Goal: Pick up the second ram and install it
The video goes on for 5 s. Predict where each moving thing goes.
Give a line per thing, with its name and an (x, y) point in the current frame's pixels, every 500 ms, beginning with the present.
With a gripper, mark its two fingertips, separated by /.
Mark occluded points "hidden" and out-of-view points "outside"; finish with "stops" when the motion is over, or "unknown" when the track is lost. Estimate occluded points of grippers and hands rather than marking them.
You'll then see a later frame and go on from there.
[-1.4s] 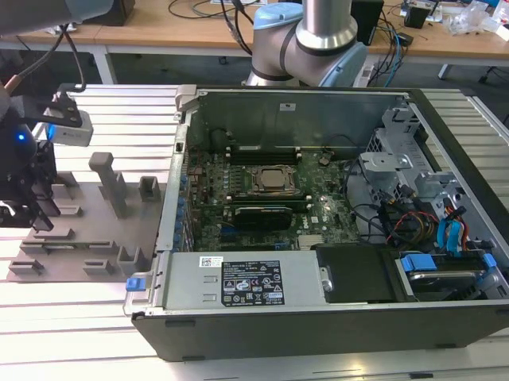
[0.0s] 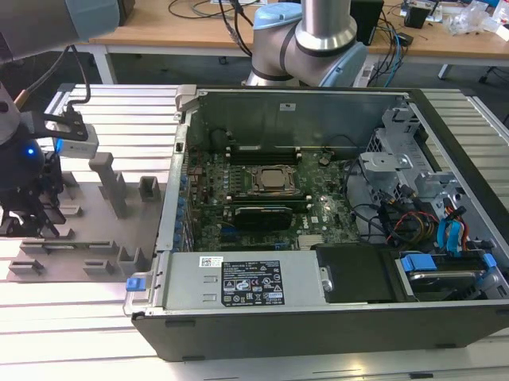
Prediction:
gripper: (61, 222)/(56, 234) (63, 225)/(58, 237) (65, 228)/(60, 239) (69, 230)/(64, 242) (72, 232)/(67, 243) (76, 235)/(72, 246) (75, 239)/(71, 250) (75, 240)/(72, 251) (74, 244)/(73, 246) stops

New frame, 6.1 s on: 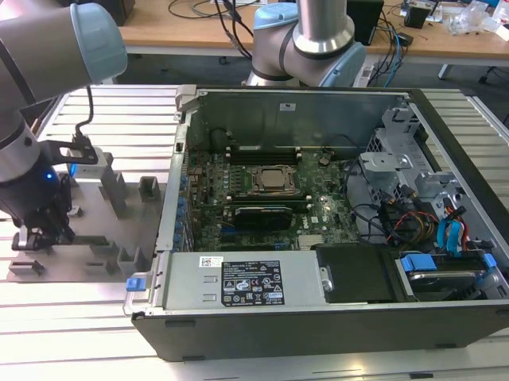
green RAM stick: (62, 240) (60, 239) (59, 237) (57, 235) (55, 232) (52, 228) (49, 225) (47, 221) (44, 218) (41, 214) (38, 210)
gripper: (70, 238)/(69, 240) (69, 237)/(68, 239) (67, 235)/(66, 236) (65, 232)/(65, 234) (63, 229)/(62, 231) (61, 226)/(60, 228) (59, 223)/(58, 225) (57, 220)/(56, 222) (53, 215)/(52, 217) (51, 212)/(50, 213) (48, 207)/(47, 209)

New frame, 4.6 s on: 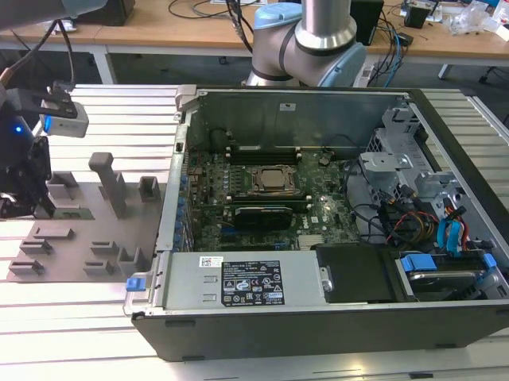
green RAM stick: (41, 214) (37, 209) (34, 205) (31, 201) (27, 195) (23, 190) (19, 184) (14, 178) (7, 169) (0, 160) (0, 149)
gripper: (50, 211)/(49, 213) (47, 206)/(46, 208) (44, 203)/(44, 205) (41, 198)/(40, 200) (37, 192)/(36, 194) (33, 187)/(32, 189) (30, 182)/(29, 184) (25, 175)/(24, 178) (19, 167)/(18, 169) (12, 156)/(10, 158) (2, 143)/(1, 145)

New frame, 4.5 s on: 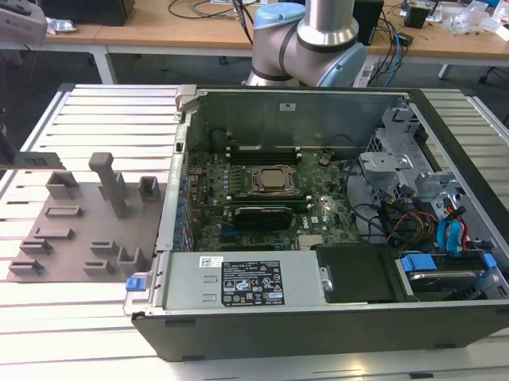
green RAM stick: (0, 160) (0, 149) (0, 138) (0, 138) (35, 138) (75, 138) (110, 138) (138, 138) (164, 138) (190, 138) (209, 138)
gripper: (12, 156)/(10, 158) (2, 143)/(1, 145) outside (11, 135)/(10, 137) (61, 135)/(60, 137) (92, 135)/(92, 137) (124, 135)/(124, 138) (151, 135)/(151, 137) (178, 135)/(178, 137) (202, 135)/(202, 137) (221, 135)/(221, 137)

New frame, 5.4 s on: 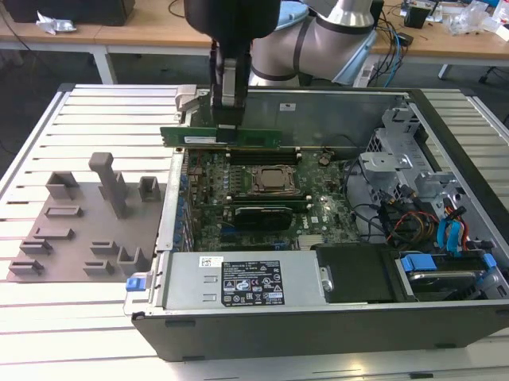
green RAM stick: (221, 138) (239, 138) (253, 138) (263, 138) (270, 137) (273, 136) (277, 134) (280, 133) (283, 132) stops
gripper: (234, 135)/(234, 137) (251, 135)/(251, 137) (263, 135)/(263, 137) (273, 134)/(273, 136) (277, 131)/(277, 133) (281, 123)/(281, 125) (284, 125)/(284, 127) (285, 129)/(285, 131) stops

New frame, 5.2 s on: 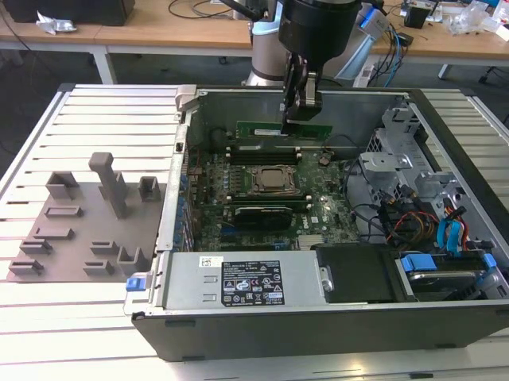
green RAM stick: (284, 131) (284, 133) (283, 138) (282, 145) (280, 152) (280, 158) (279, 163) (278, 166) (278, 169) (277, 172) (276, 174)
gripper: (288, 129)/(288, 130) (288, 130)/(288, 132) (286, 138)/(287, 139) (285, 145)/(285, 147) (284, 151)/(284, 152) (283, 158)/(283, 160) (282, 162)/(283, 163) (282, 165)/(282, 166) (282, 167)/(282, 169) (281, 171)/(281, 173) (280, 173)/(280, 174)

